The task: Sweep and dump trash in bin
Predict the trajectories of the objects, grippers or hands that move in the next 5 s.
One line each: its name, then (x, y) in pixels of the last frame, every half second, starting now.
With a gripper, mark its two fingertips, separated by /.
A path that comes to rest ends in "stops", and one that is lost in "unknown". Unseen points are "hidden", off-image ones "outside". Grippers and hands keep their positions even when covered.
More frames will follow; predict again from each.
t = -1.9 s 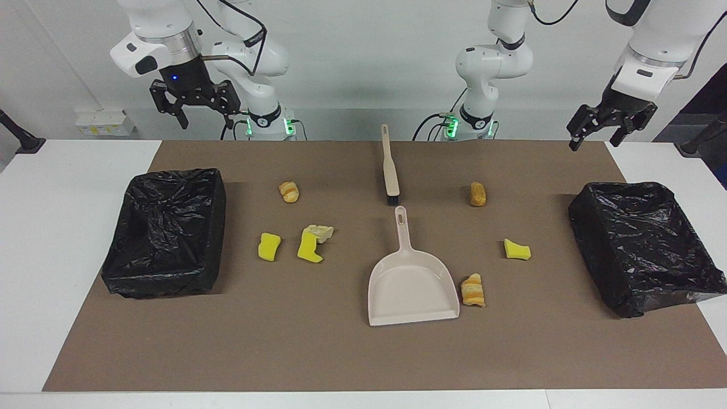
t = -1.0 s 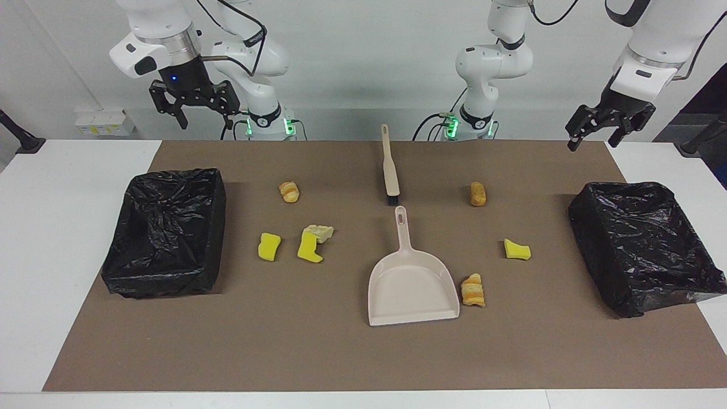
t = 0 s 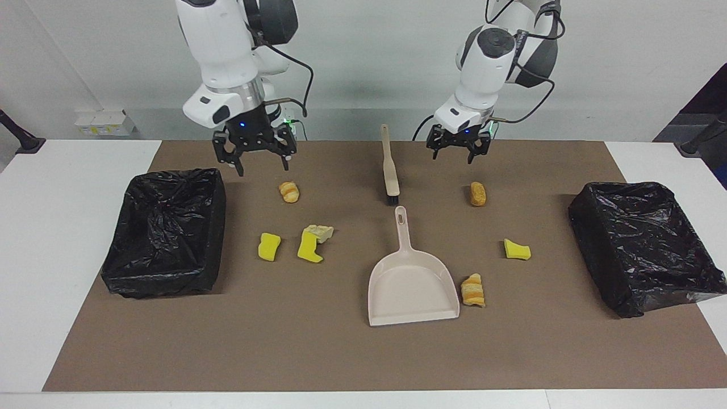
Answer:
beige dustpan: (411, 281) (411, 281) (411, 281) (411, 281) (411, 281) (412, 280) (410, 280) (405, 284) (400, 292) (389, 255) (373, 239)
beige hand brush: (390, 168) (390, 168) (390, 168) hidden (426, 169) (448, 178) (483, 192) (520, 211) (548, 229) (519, 242) (499, 246)
yellow sponge wedge: (517, 250) (517, 250) (517, 250) (517, 250) (517, 250) (517, 250) (517, 250) (517, 250) (517, 250) (495, 251) (476, 249)
robot's left gripper: (437, 158)/(470, 162) (387, 154)/(415, 157) (372, 145)/(394, 147) (380, 148)/(388, 148) (395, 150)/(402, 150) (424, 153)/(432, 152) (469, 174)/(476, 171) (517, 191)/(526, 190) (537, 206)/(545, 206) (508, 217)/(517, 218) (485, 215)/(493, 217)
robot's right gripper: (241, 172)/(283, 167) (313, 215)/(349, 209) (347, 237)/(382, 231) (372, 244)/(406, 241) (383, 239)/(415, 237) (392, 240)/(410, 238) (397, 237)/(407, 236) (389, 245)/(400, 243) (379, 250)/(390, 247) (359, 226)/(366, 219) (324, 227)/(329, 217)

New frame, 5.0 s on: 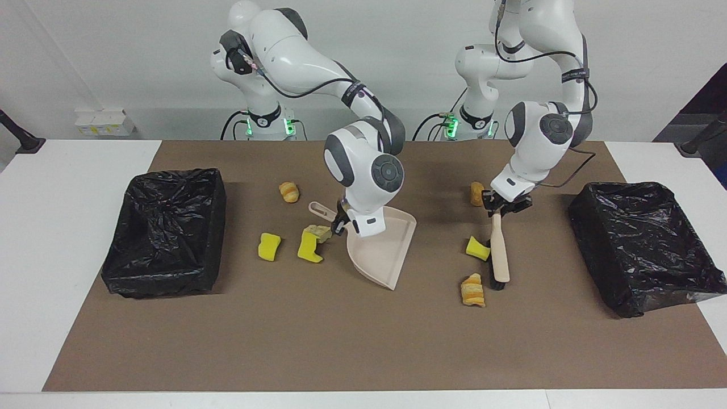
beige dustpan: (374, 240) (358, 231) (364, 233) (367, 234) (362, 225) (354, 214) (350, 211) stops
beige hand brush: (499, 245) (505, 260) (473, 253) (456, 249) (454, 235) (485, 215) (507, 190) (487, 182) (462, 192) (430, 208) (394, 204)
striped croissant piece: (473, 291) (471, 290) (445, 272) (430, 263) (415, 251) (404, 242) (404, 242) (404, 242) (404, 242) (397, 241) (374, 235)
brown bread roll: (478, 194) (478, 194) hidden hidden (478, 194) (478, 194) (478, 194) (474, 197) (447, 206) (414, 207) (399, 199)
yellow sponge wedge: (477, 249) (467, 248) (451, 240) (442, 236) (424, 225) (410, 216) (410, 216) (410, 216) (410, 216) (397, 216) (372, 210)
robot's left gripper: (486, 216)/(495, 217) (500, 226)/(509, 227) (490, 229)/(498, 232) (440, 209)/(448, 214) (427, 199)/(435, 202) (468, 190)/(477, 188) (488, 172)/(495, 167) (467, 157)/(473, 152) (446, 166)/(453, 163) (425, 187)/(433, 187) (398, 178)/(406, 180)
robot's right gripper: (326, 226)/(330, 217) (319, 220)/(322, 211) (327, 215)/(332, 206) (323, 217)/(327, 208) (319, 209)/(321, 199) (319, 206)/(321, 197) (315, 201)/(317, 192) stops

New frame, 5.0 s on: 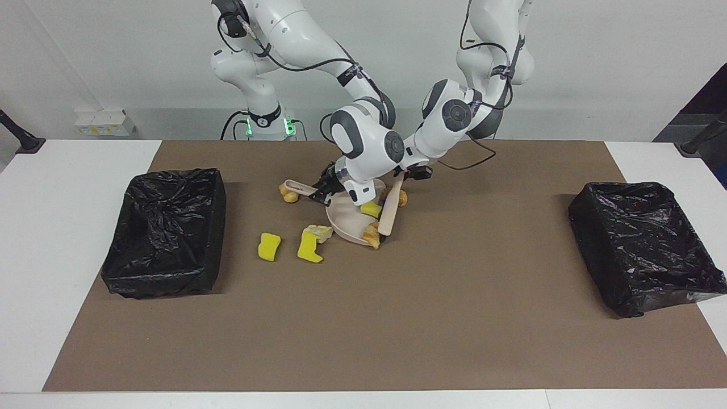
beige dustpan: (349, 210) (349, 210) (349, 210) (349, 210) (349, 210) (349, 210) (361, 217) (356, 205) (302, 188) (211, 177) (155, 184)
beige hand brush: (391, 203) (375, 199) (404, 204) (416, 189) (389, 183) (387, 183) (481, 206) (516, 211) (491, 202) (434, 183) (404, 172)
striped croissant piece: (371, 234) (360, 230) (375, 229) (368, 227) (368, 227) (368, 227) (378, 234) (372, 223) (316, 207) (221, 197) (162, 204)
brown bread roll: (399, 198) (394, 198) (392, 197) (393, 197) hidden hidden (378, 206) (372, 191) (321, 172) (233, 159) (177, 166)
yellow sponge wedge: (370, 209) (356, 206) (359, 210) (357, 210) (356, 210) (356, 210) (366, 216) (361, 205) (306, 186) (211, 172) (153, 178)
robot's left gripper: (397, 177)/(404, 180) (381, 171)/(388, 175) (407, 170)/(415, 171) (408, 153)/(416, 153) (384, 153)/(391, 156) (411, 168)/(418, 170) (471, 182)/(479, 182) (504, 184)/(512, 183) (471, 172)/(479, 171) (406, 150)/(414, 150) (395, 148)/(402, 148)
robot's right gripper: (312, 198)/(315, 190) (312, 198)/(315, 190) (312, 199)/(315, 190) (312, 199)/(315, 190) (312, 199)/(315, 191) (315, 201)/(317, 193) (322, 205)/(326, 198) (302, 182)/(307, 175) (225, 172)/(230, 163) (143, 165)/(150, 156) (94, 178)/(101, 168)

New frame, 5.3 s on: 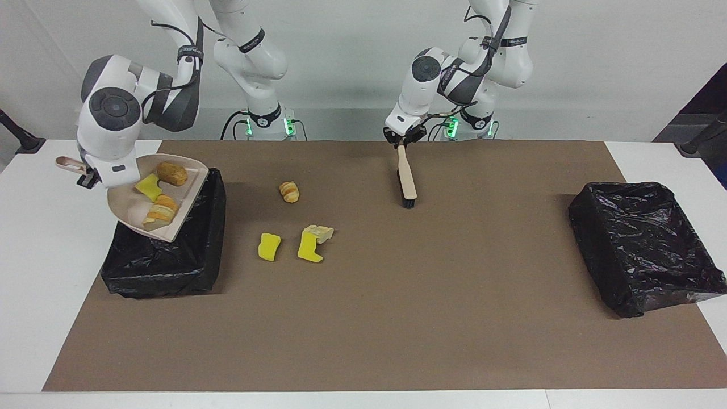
beige dustpan: (149, 193) (131, 215) (125, 209) (119, 203) (130, 201) (167, 208) (239, 226) (281, 248) (319, 253) (385, 251) (398, 249)
striped croissant piece: (160, 212) (142, 234) (167, 239) (189, 243) stops
brown bread roll: (171, 174) (173, 203) (189, 203) (198, 200) hidden hidden (201, 197) stops
yellow sponge wedge: (149, 186) hidden hidden (165, 213) hidden hidden (174, 222) stops
robot's left gripper: (395, 148)/(404, 148) (404, 155)/(429, 154) (451, 179)/(481, 176) (522, 172)/(556, 171) (564, 155)/(601, 153) (557, 150)/(595, 150) (541, 148)/(580, 148) stops
robot's right gripper: (72, 179)/(79, 169) (81, 187)/(89, 178) (98, 180)/(106, 171) (84, 165)/(92, 155) (83, 157)/(92, 147) (128, 156)/(139, 150) (225, 186)/(238, 185) (292, 205)/(304, 206) (350, 206)/(362, 206) (379, 209)/(390, 207) (406, 208)/(416, 207)

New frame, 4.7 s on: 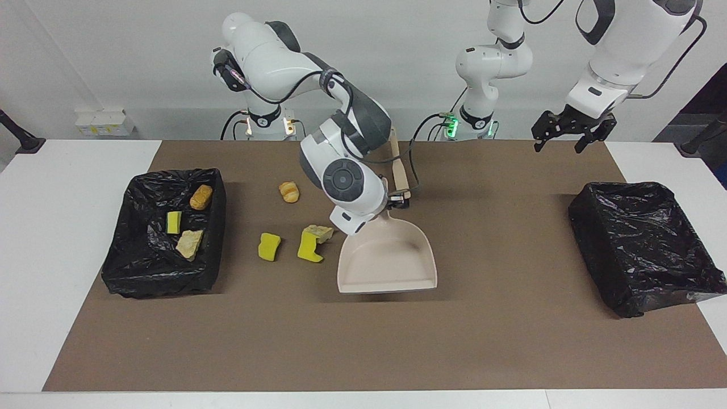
beige dustpan: (387, 250) (404, 248) (421, 245) (423, 252) (424, 253) (424, 253) (424, 253) (424, 253) (423, 253) (429, 252) (445, 259)
robot's left gripper: (540, 149)/(578, 150) (538, 150)/(576, 151) (538, 150)/(575, 151) (537, 150)/(575, 151) (535, 152)/(572, 152) (491, 166)/(525, 166) (448, 177)/(480, 177) (404, 208)/(434, 208) (404, 210)/(419, 210) (415, 209)/(424, 208) (464, 228)/(475, 229)
robot's right gripper: (389, 209)/(399, 208) (408, 207)/(418, 206) (410, 208)/(420, 207) (406, 216)/(427, 213) (371, 214)/(406, 212) (246, 195)/(283, 205) (209, 166)/(247, 176) (266, 147)/(301, 153) (250, 151)/(284, 159) (276, 146)/(311, 150) (336, 140)/(369, 141)

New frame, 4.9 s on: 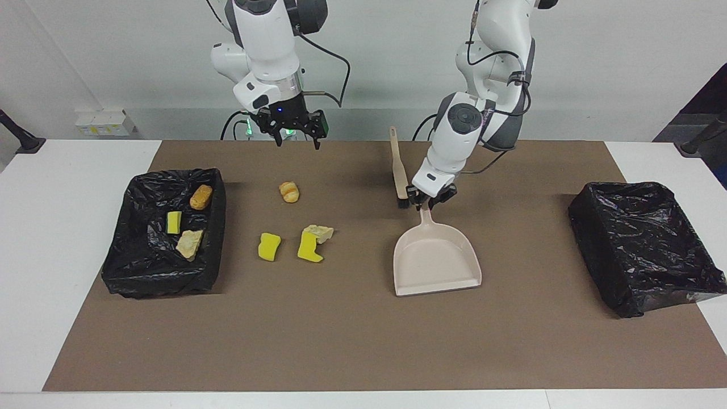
beige dustpan: (435, 253) (482, 283) (480, 280) (473, 271) (470, 266) (461, 259) (429, 252) (403, 241) (388, 230) stops
beige hand brush: (400, 169) (400, 169) (400, 169) (400, 169) (400, 169) (380, 186) (317, 209) (266, 225) (252, 236) (312, 232) (351, 221)
yellow sponge block: (269, 247) (269, 247) (269, 247) (269, 247) (269, 247) (269, 247) (269, 247) (269, 247) (279, 245) (326, 240) (367, 236)
L-shaped yellow sponge: (309, 247) (309, 247) (309, 247) (309, 247) (309, 247) (309, 247) (309, 247) (309, 247) (315, 246) (345, 241) (384, 238)
pale crumpled scrap: (320, 233) (320, 233) (320, 233) (320, 233) (320, 233) (320, 233) (320, 233) (320, 233) (325, 232) (348, 225) (377, 218)
robot's left gripper: (452, 223)/(463, 224) (495, 237)/(506, 241) (516, 241)/(526, 248) (517, 241)/(524, 250) (516, 241)/(521, 250) (509, 237)/(513, 247) (474, 232)/(478, 241) (433, 215)/(436, 225) (430, 210)/(433, 219) stops
robot's right gripper: (318, 139)/(352, 141) (375, 145)/(405, 146) (389, 157)/(416, 157) (386, 149)/(412, 148) (394, 150)/(402, 150) (383, 160)/(390, 160) (311, 178)/(320, 178) (227, 194)/(236, 193) (237, 208)/(245, 207) (304, 205)/(312, 204) (348, 192)/(356, 192)

